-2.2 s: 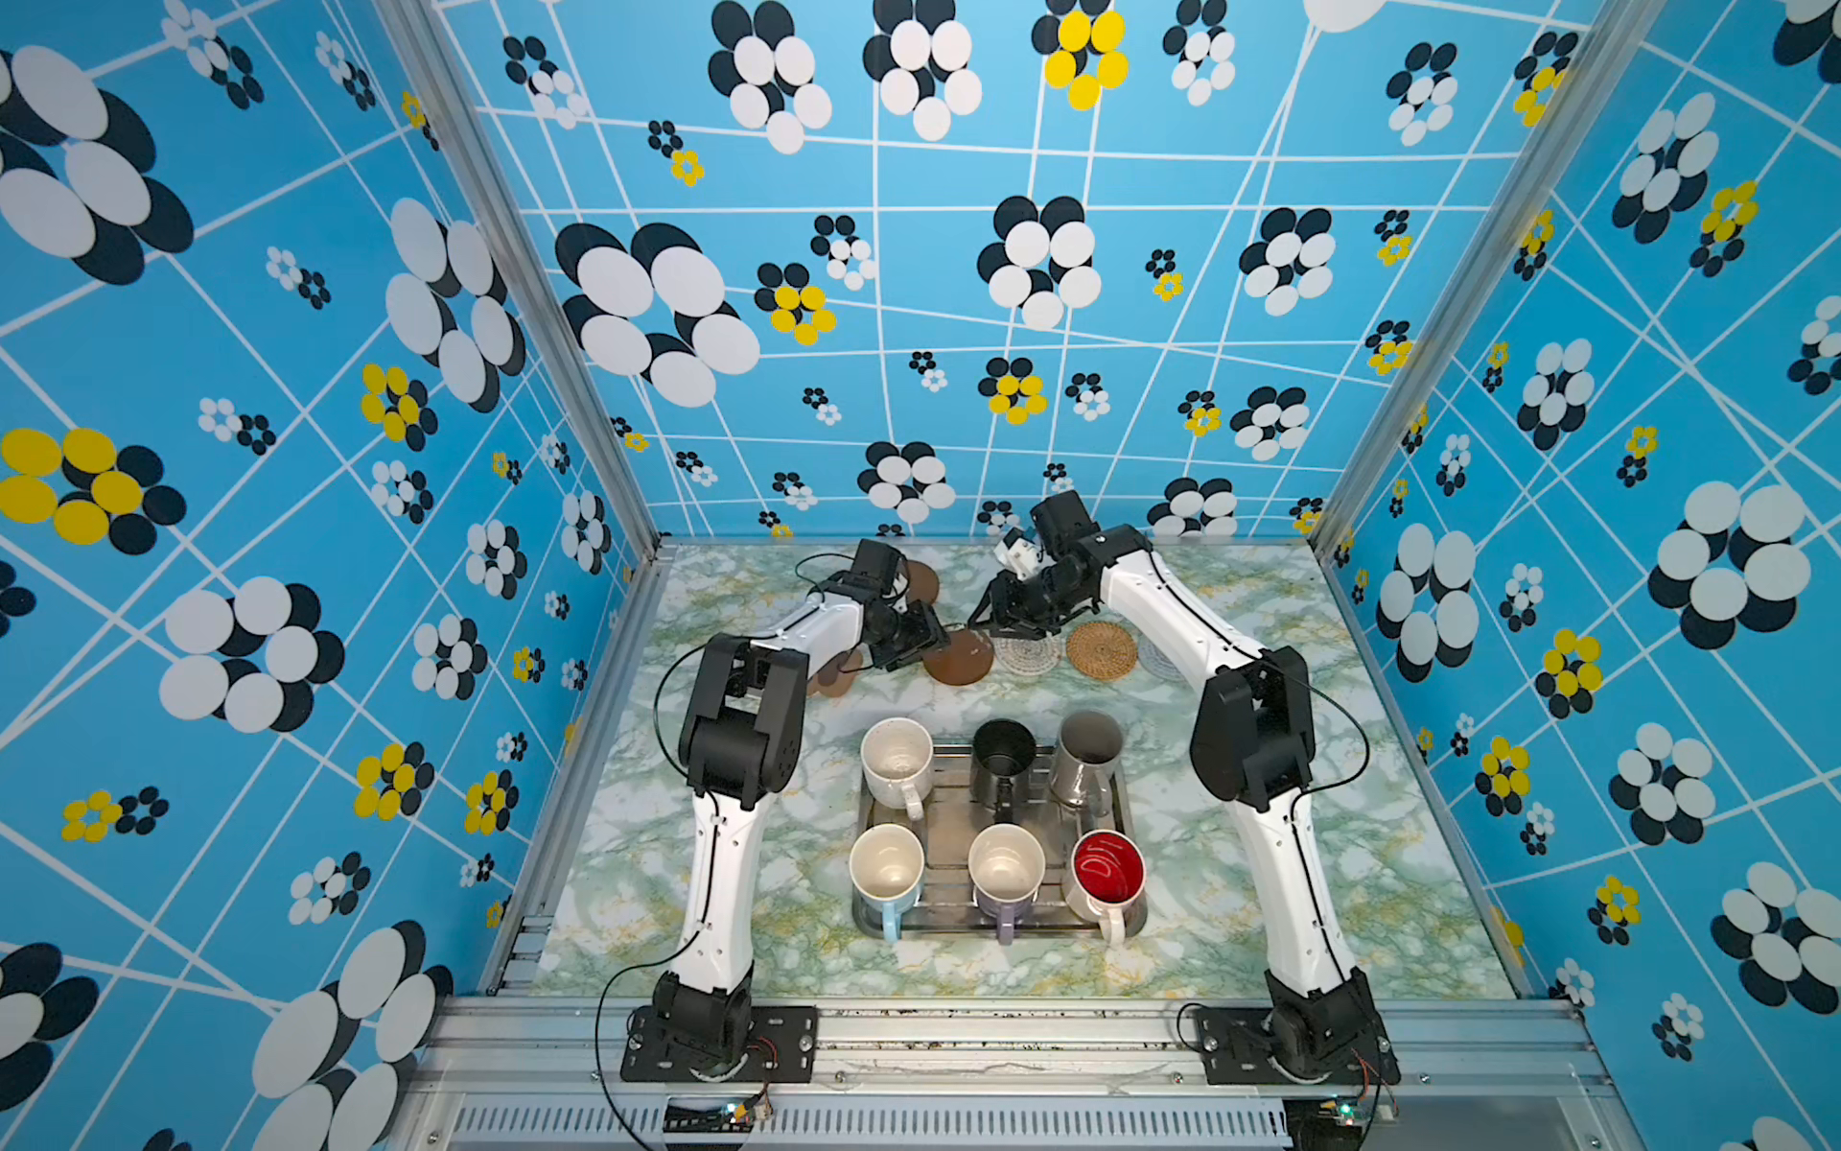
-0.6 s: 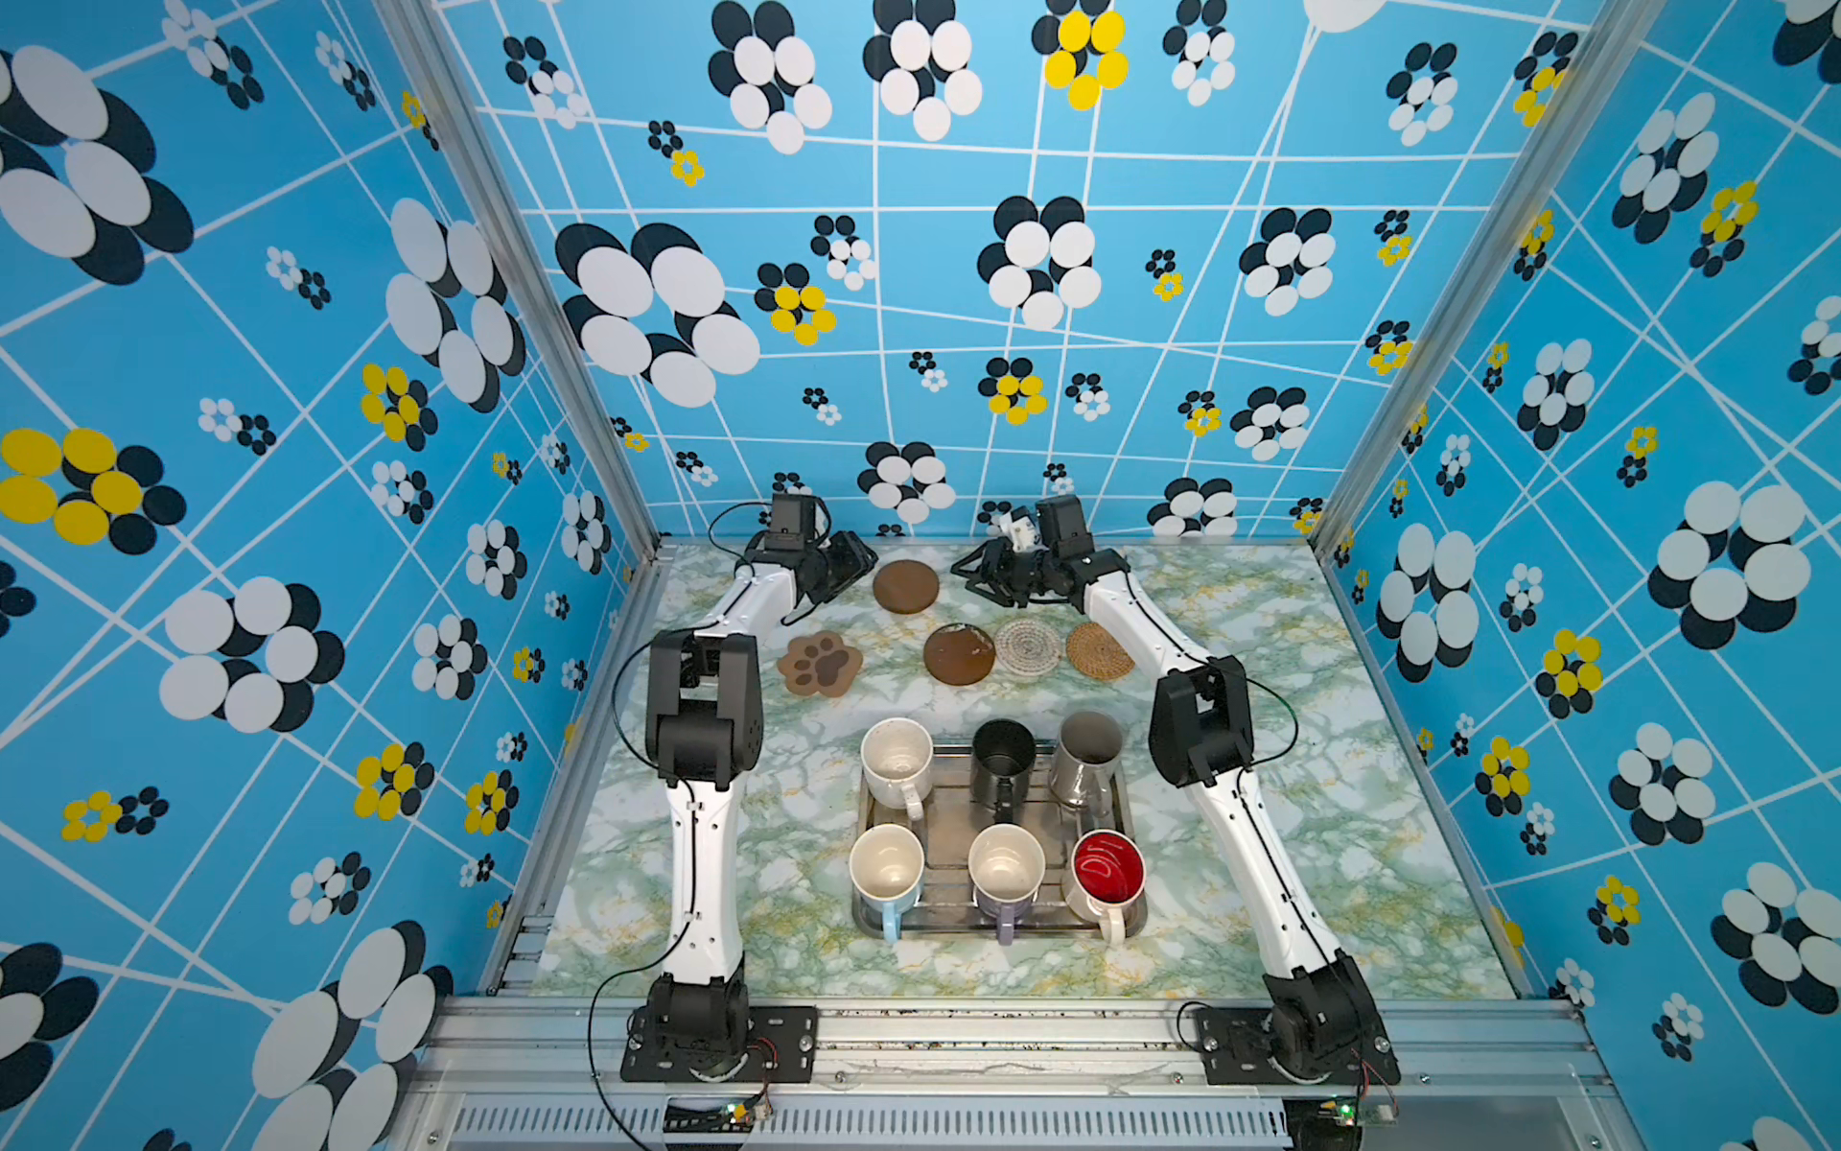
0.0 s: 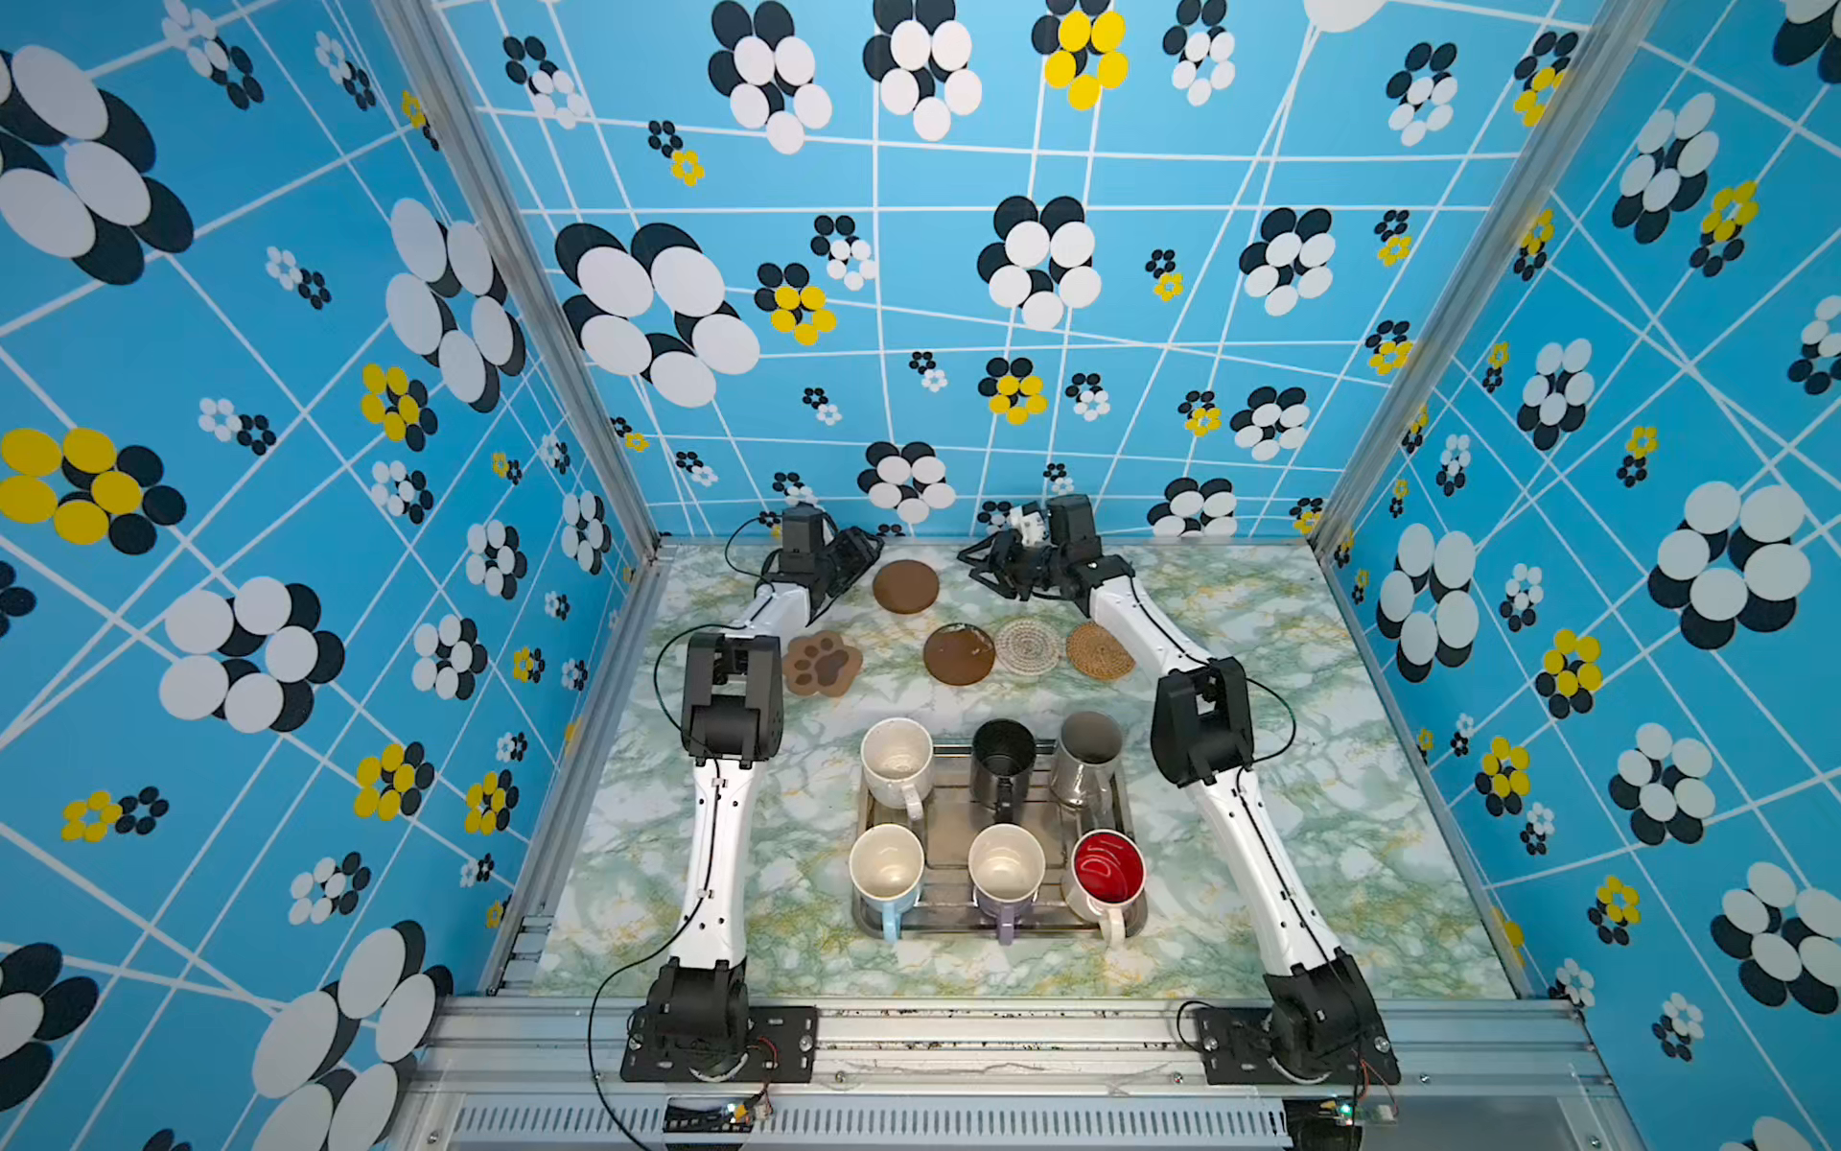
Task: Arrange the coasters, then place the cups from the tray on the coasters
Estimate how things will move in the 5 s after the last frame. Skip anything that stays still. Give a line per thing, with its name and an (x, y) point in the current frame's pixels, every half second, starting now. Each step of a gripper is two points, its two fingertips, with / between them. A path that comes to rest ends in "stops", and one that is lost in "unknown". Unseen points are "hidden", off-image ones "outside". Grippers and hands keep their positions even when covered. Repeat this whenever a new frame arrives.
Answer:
brown round wooden coaster: (906, 587) (915, 590) (921, 594) (922, 597) (916, 606) (911, 615) (908, 623) stops
robot's left gripper: (864, 558)/(883, 539) (881, 550)/(897, 531) (903, 563)/(920, 547) (901, 573)/(919, 558) (896, 578)/(915, 564) (893, 588)/(914, 574) (889, 596)/(911, 583) (877, 605)/(901, 593) (867, 583)/(891, 573) (937, 651)/(955, 648) (953, 684)/(957, 684)
robot's right gripper: (960, 555)/(971, 571) (963, 563)/(973, 580) (965, 570)/(976, 588) (952, 574)/(964, 592) (940, 578)/(951, 596) (936, 587)/(947, 604) (932, 597)/(943, 612) (935, 602)/(945, 616) (982, 540)/(992, 551) (1029, 587)/(1029, 588) (1051, 582)/(1052, 582)

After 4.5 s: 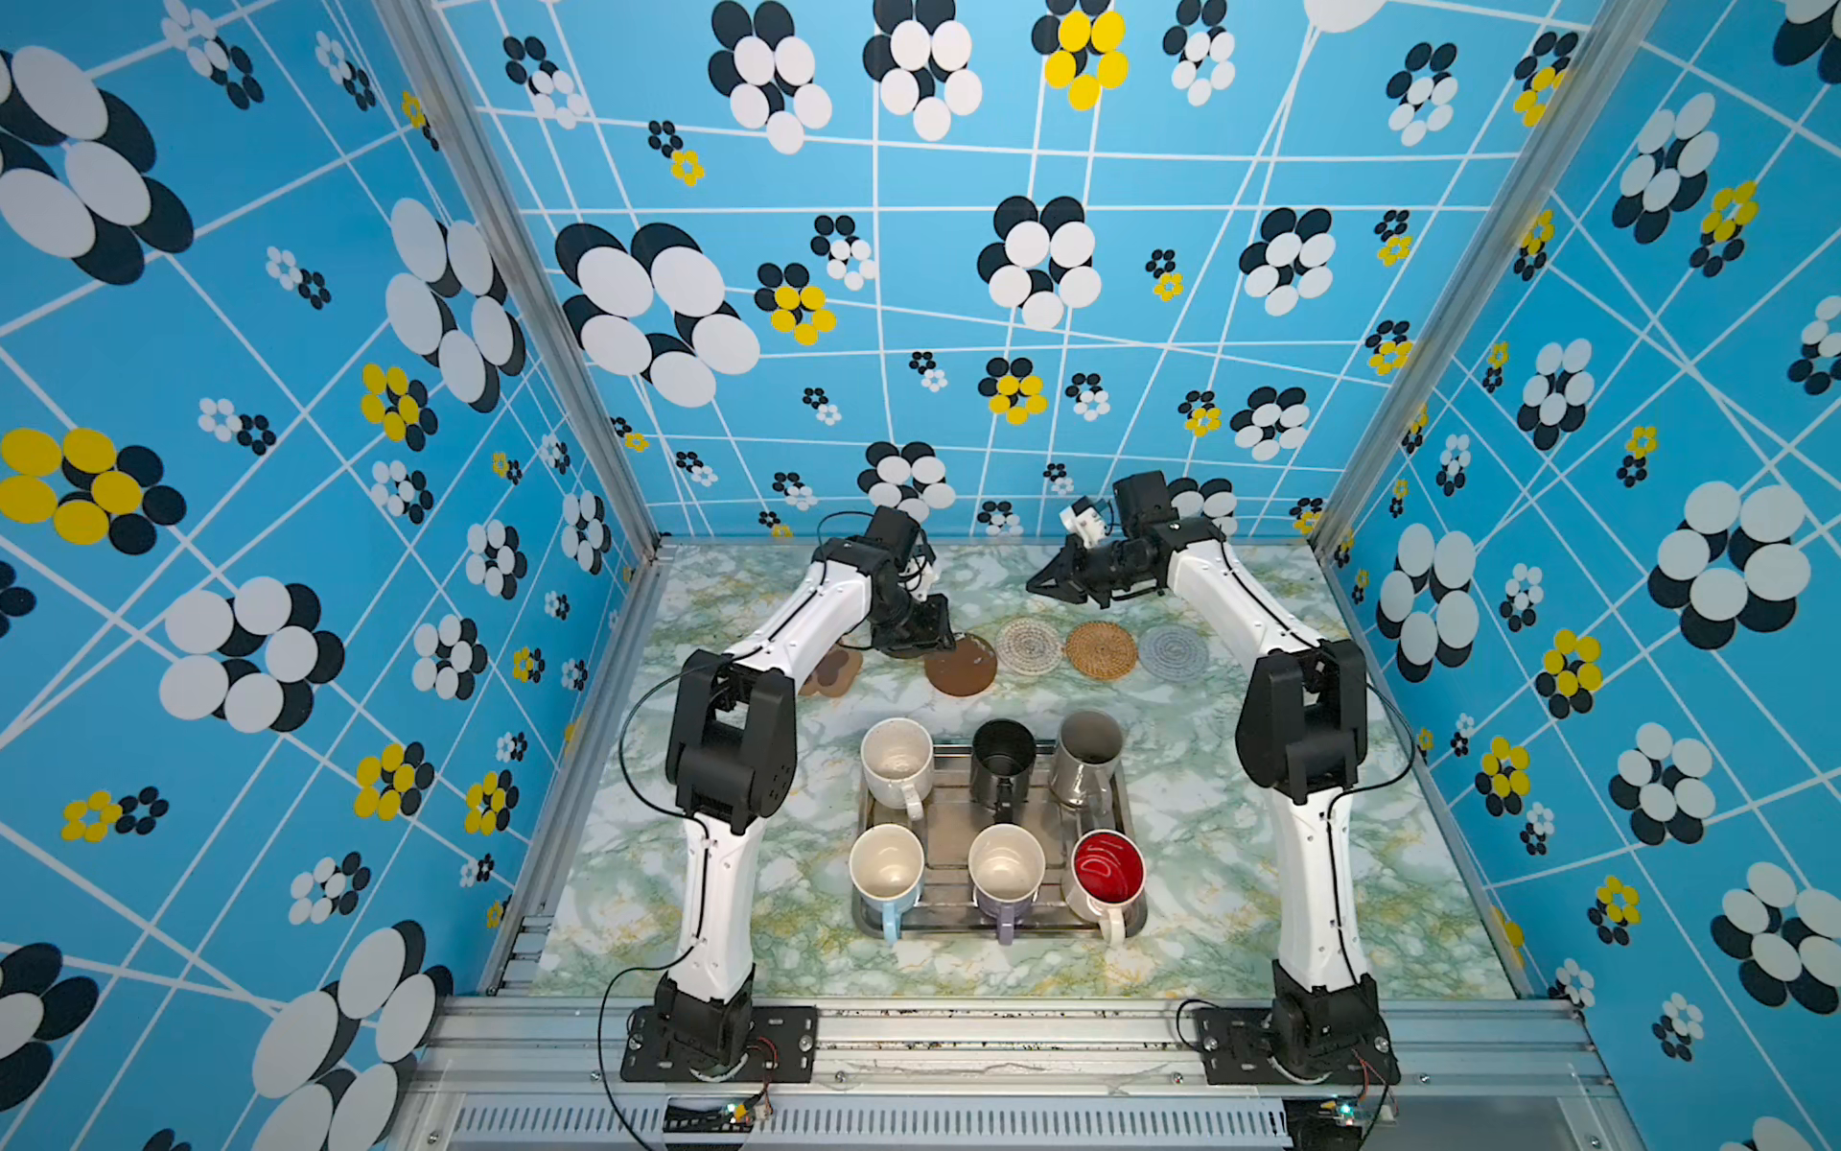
robot's left gripper: (936, 650)/(955, 648) (953, 684)/(957, 684) (960, 701)/(960, 701) (960, 698)/(960, 698) (957, 687)/(958, 687) (954, 681)/(954, 680) (900, 576)/(900, 576) (900, 562)/(901, 562) (906, 566)/(906, 566) (909, 585)/(909, 585) (909, 593)/(909, 593)
robot's right gripper: (1028, 586)/(1029, 587) (1051, 582)/(1052, 583) (1050, 586)/(1051, 587) (1050, 587)/(1051, 587) (1050, 586)/(1051, 586) (1050, 586)/(1050, 587) (1049, 585)/(1050, 586) (1052, 616)/(1052, 617) stops

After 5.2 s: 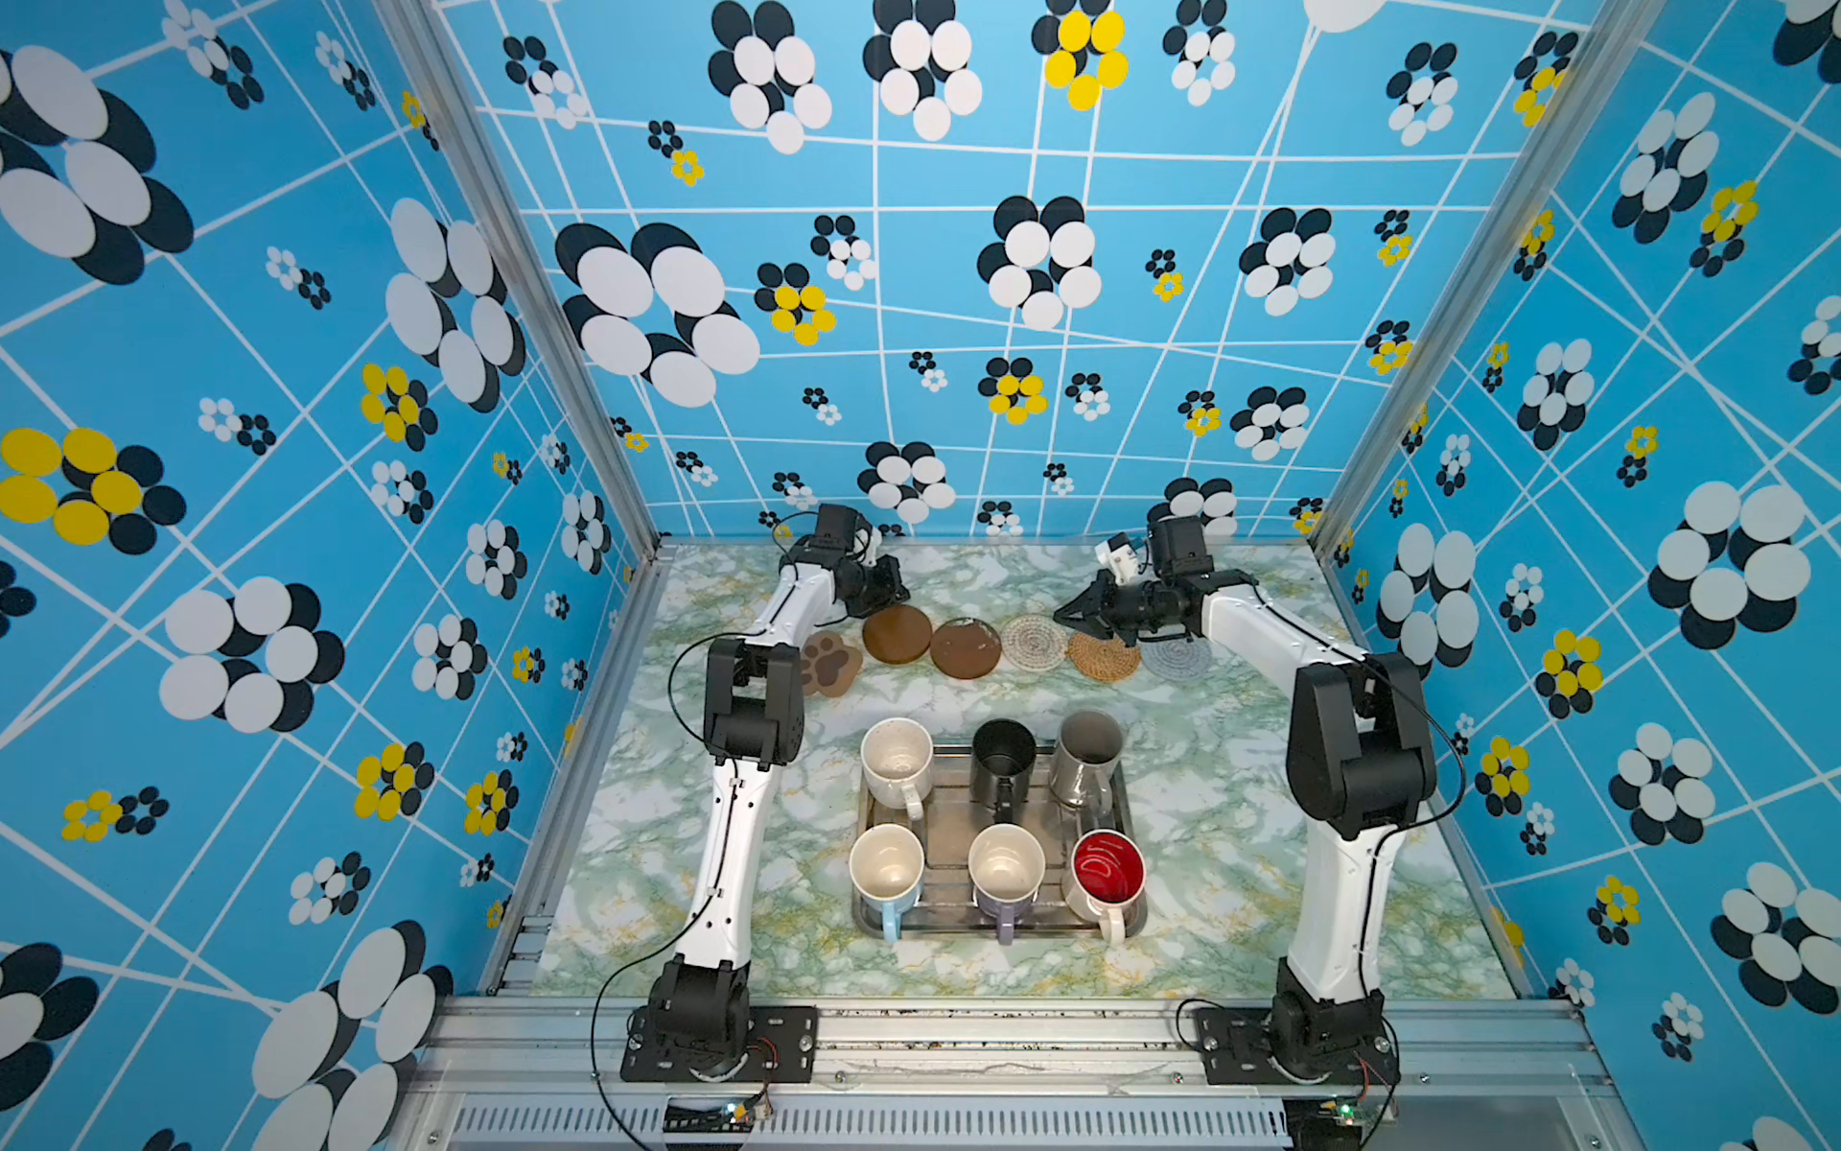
robot's left gripper: (909, 596)/(909, 595) (906, 601)/(909, 600) (883, 578)/(895, 572) (817, 591)/(852, 581) (799, 709)/(842, 707) (791, 733)/(824, 725) (783, 722)/(809, 712) (782, 692)/(807, 681) (780, 672)/(803, 659) (777, 664)/(801, 650) (765, 638)/(790, 624)

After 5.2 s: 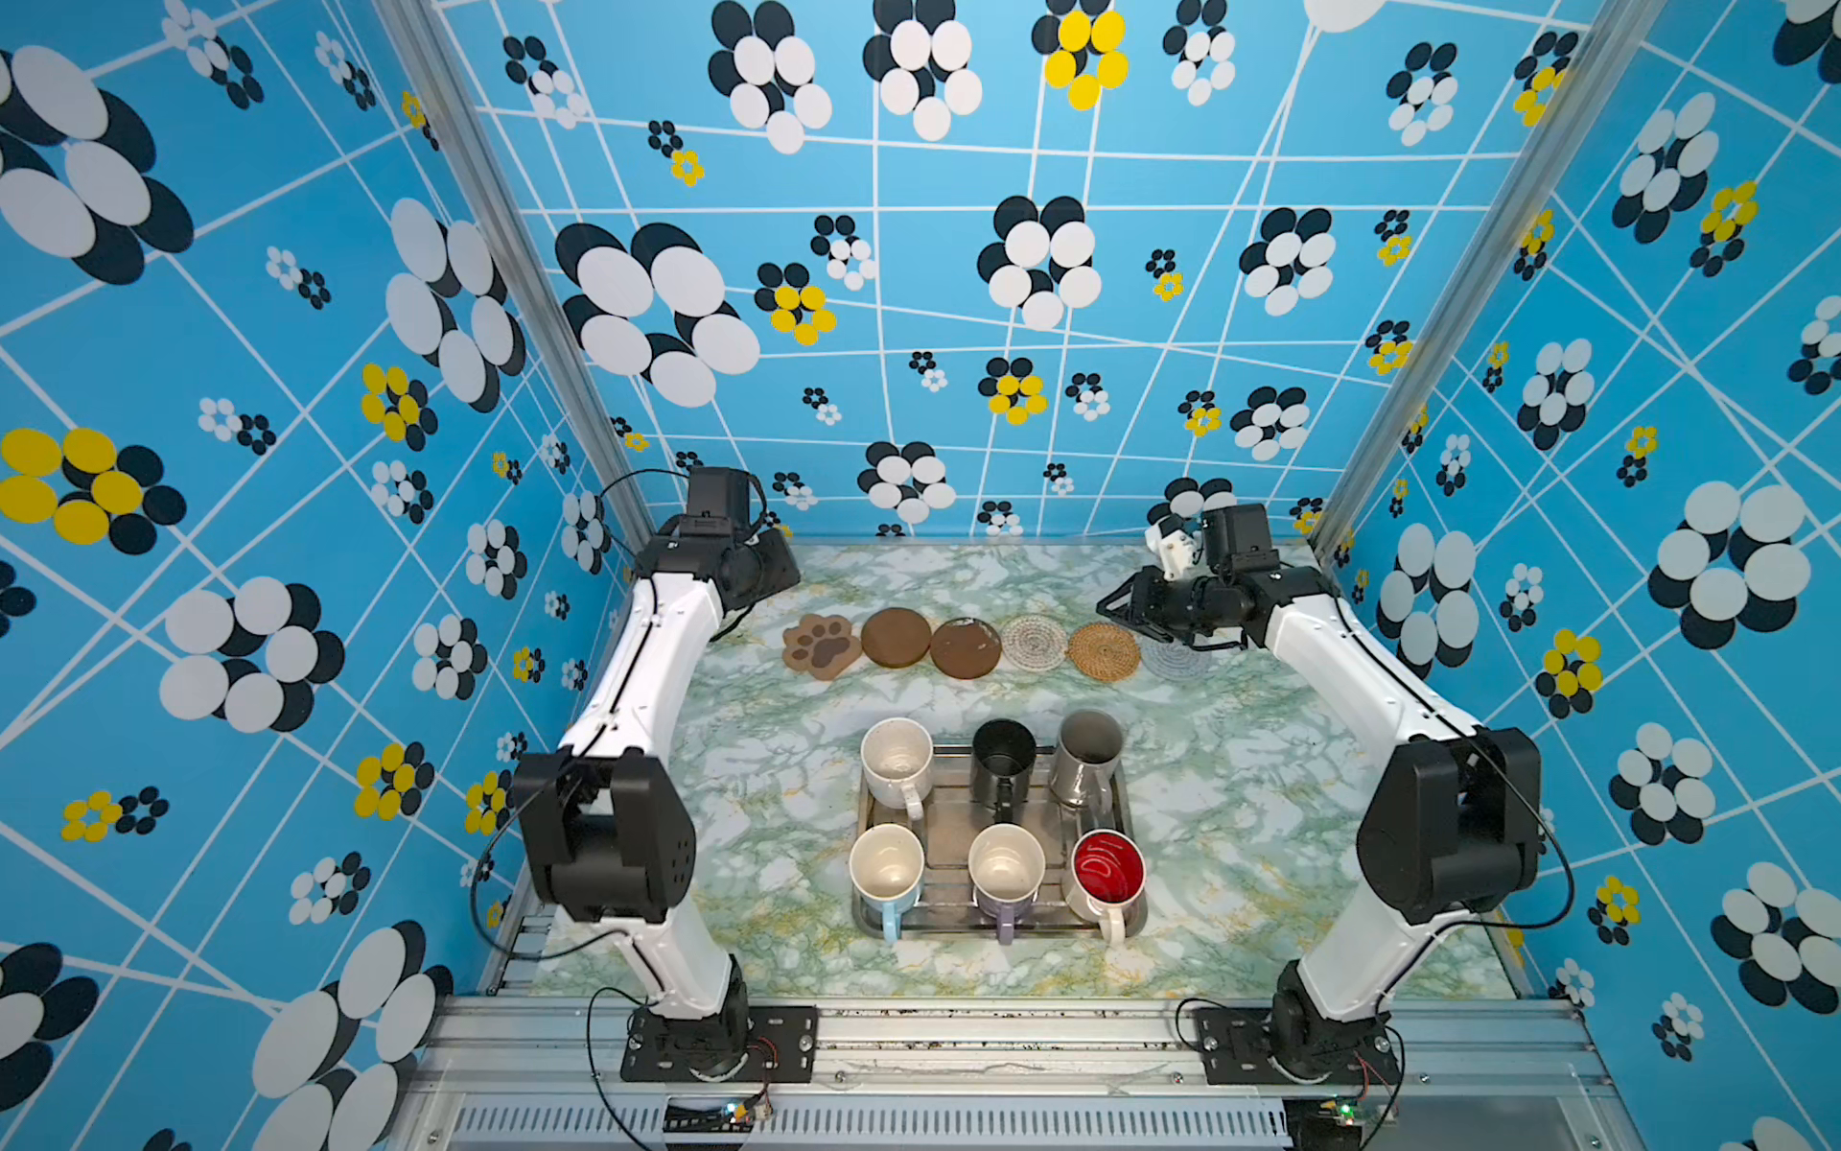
robot's left gripper: (763, 580)/(791, 566) (851, 598)/(889, 594) (882, 643)/(920, 642) (901, 644)/(939, 644) stops
robot's right gripper: (1097, 608)/(1111, 616) (1133, 634)/(1161, 643) (1125, 696)/(1157, 699) (1115, 737)/(1148, 735) (1103, 782)/(1136, 777) (1091, 792)/(1123, 789) (1092, 793)/(1121, 789) (1089, 782)/(1112, 780) (1089, 784)/(1109, 782) (1095, 786)/(1104, 785) (1105, 766)/(1114, 765)

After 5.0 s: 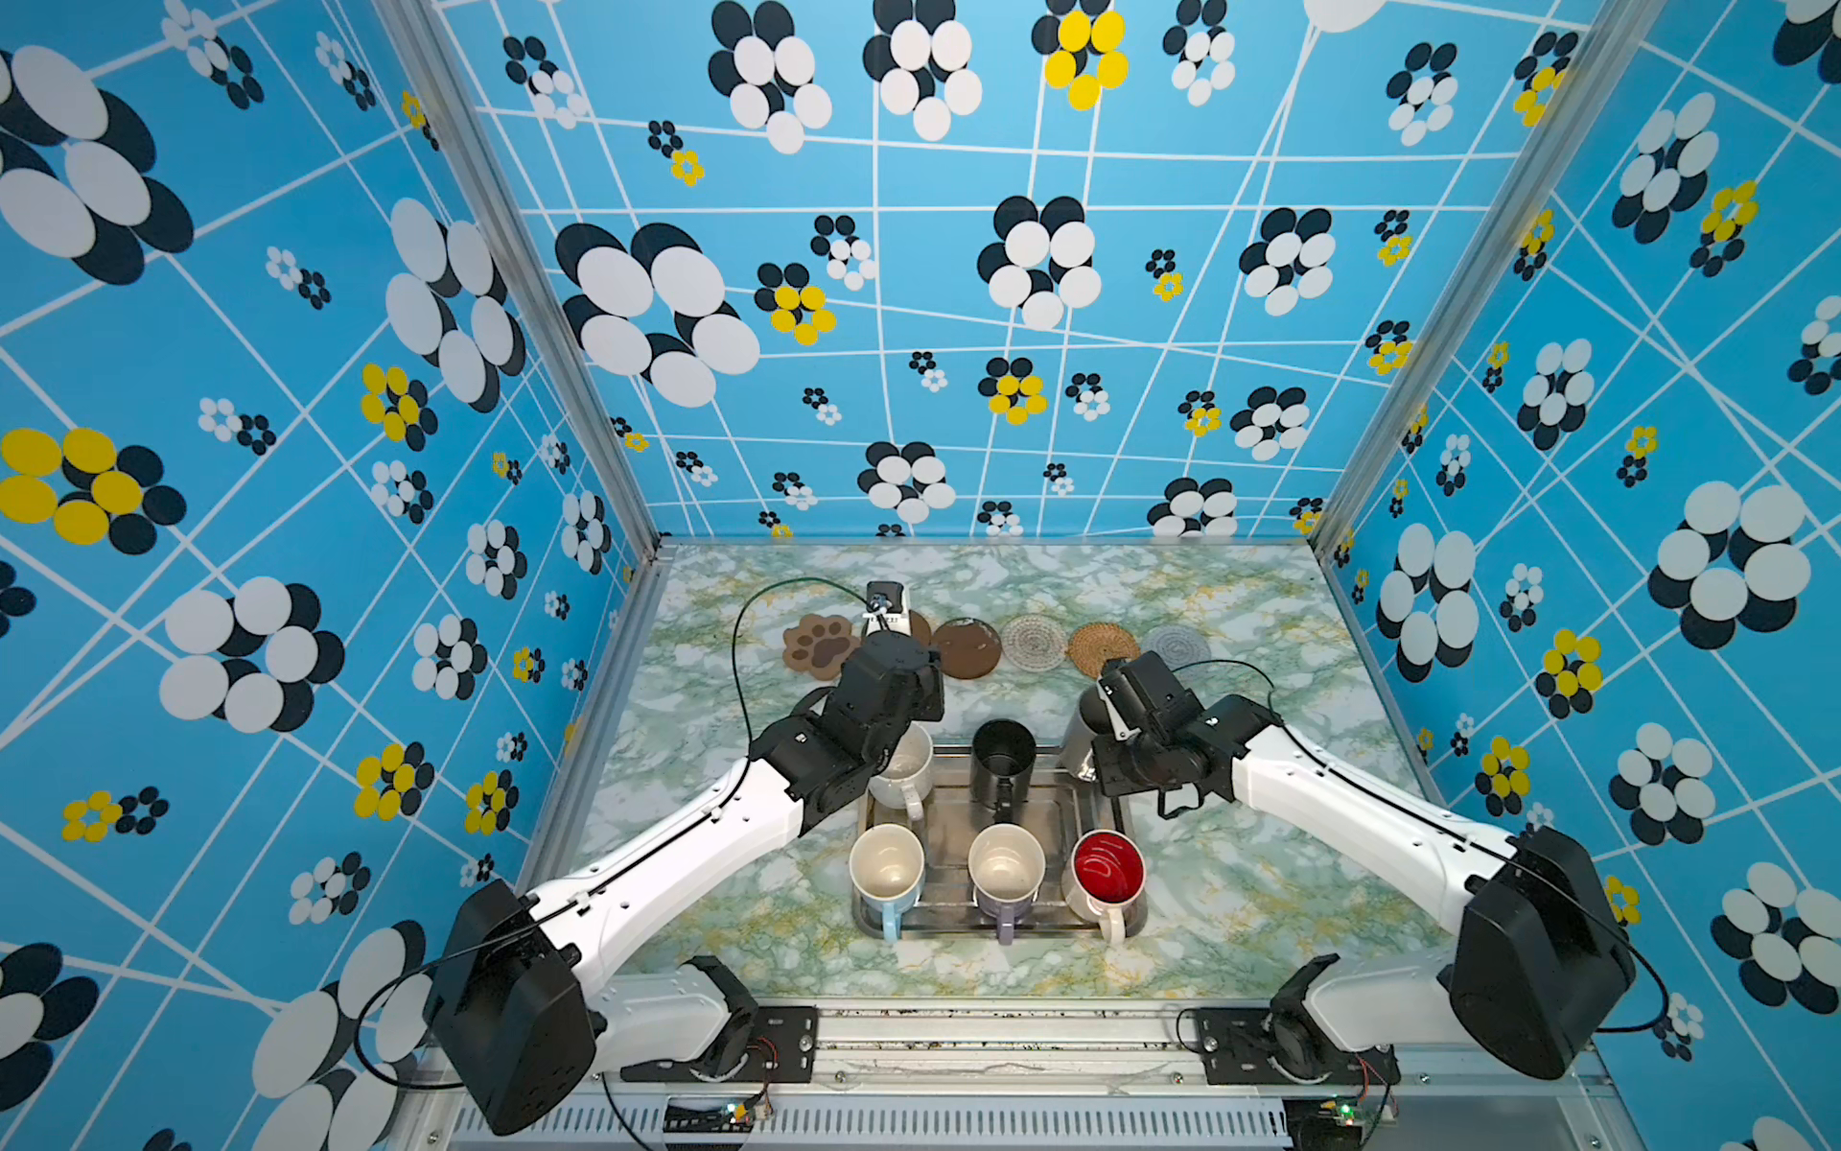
grey mug: (1096, 734) (1130, 666) (1188, 627) stops
robot's right gripper: (1105, 766)/(1114, 765) (1126, 693)/(1136, 691) (1190, 650)/(1200, 650) (1190, 643)/(1198, 643) (1187, 642)/(1196, 642) (1185, 646)/(1193, 646) (1184, 645)/(1193, 645) (1181, 647)/(1190, 647) (1179, 647)/(1192, 647) (1174, 637)/(1206, 639) (1179, 601)/(1219, 606)

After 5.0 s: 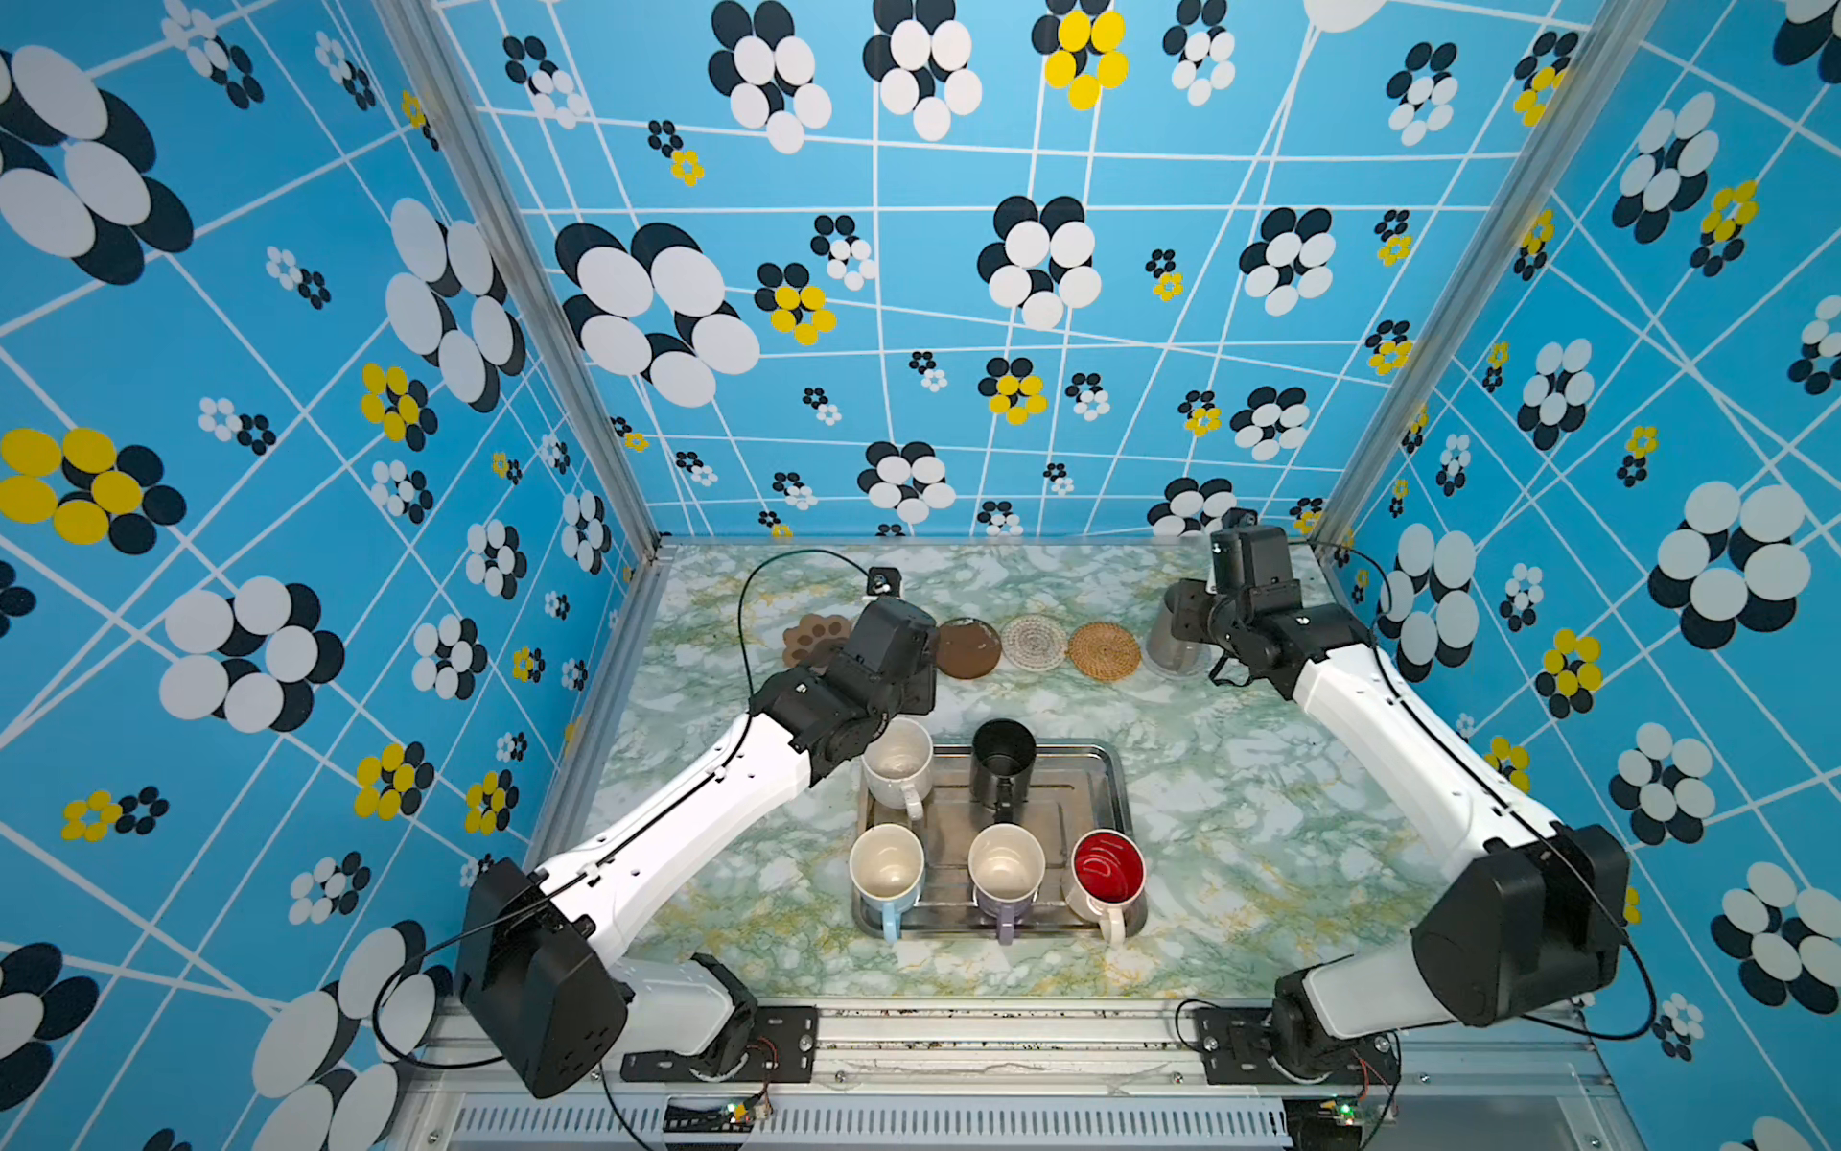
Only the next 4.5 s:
robot's left gripper: (874, 659)/(924, 662) (875, 739)/(919, 746) (885, 767)/(928, 773) (890, 786)/(930, 792) (892, 798)/(928, 804) (902, 802)/(923, 805) (905, 802)/(918, 804) (904, 796)/(916, 797) (896, 765)/(909, 766) (871, 724)/(884, 723)
robot's right gripper: (1180, 601)/(1219, 606) (1165, 623)/(1205, 629) (1164, 629)/(1205, 636) stops

